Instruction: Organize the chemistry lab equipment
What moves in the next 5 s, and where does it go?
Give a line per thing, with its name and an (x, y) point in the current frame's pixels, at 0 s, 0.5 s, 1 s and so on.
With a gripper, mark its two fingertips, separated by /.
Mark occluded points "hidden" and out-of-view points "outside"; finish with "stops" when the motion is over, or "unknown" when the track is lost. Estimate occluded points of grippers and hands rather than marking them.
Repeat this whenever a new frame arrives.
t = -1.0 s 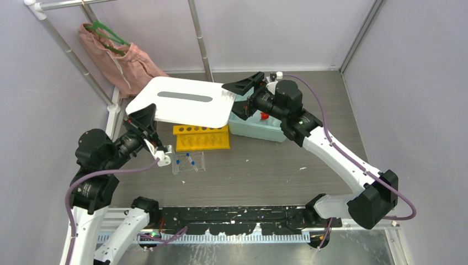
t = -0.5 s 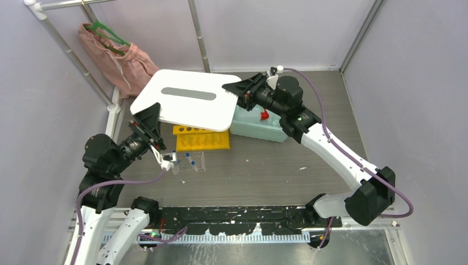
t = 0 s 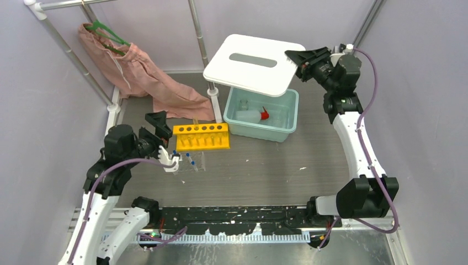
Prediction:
white plastic lid: (254, 64) (256, 83) (258, 97) (258, 106) (258, 108) (259, 109) (262, 107) stops
robot's left gripper: (166, 112)/(163, 133) (162, 101)/(172, 126) (181, 106)/(193, 126) (189, 104)/(202, 122) (195, 98)/(208, 112) (204, 107)/(213, 118) (208, 107)/(215, 118) (214, 107)/(221, 115) (219, 105)/(225, 113) (224, 102)/(230, 108) (223, 106)/(228, 112)
robot's right gripper: (285, 53)/(285, 56) (286, 76)/(286, 79) (284, 87)/(285, 90) (290, 97)/(296, 106) (297, 97)/(308, 106) (291, 103)/(299, 108) (295, 99)/(302, 102) (297, 95)/(304, 98) stops

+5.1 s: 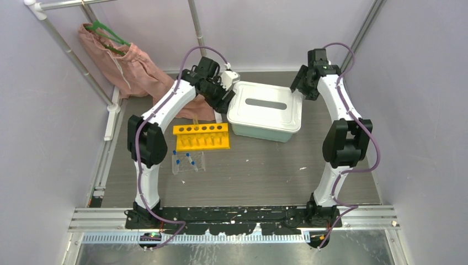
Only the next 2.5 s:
robot's left gripper: (220, 104)/(227, 112) (149, 87)/(170, 98) (145, 144)/(164, 148) (153, 139)/(170, 139) (152, 131)/(168, 128) (160, 133)/(179, 134)
robot's right gripper: (293, 91)/(306, 98) (314, 92)/(334, 105) (320, 132)/(339, 143) (321, 138)/(338, 152) (314, 131)/(332, 141) (305, 128)/(324, 135)

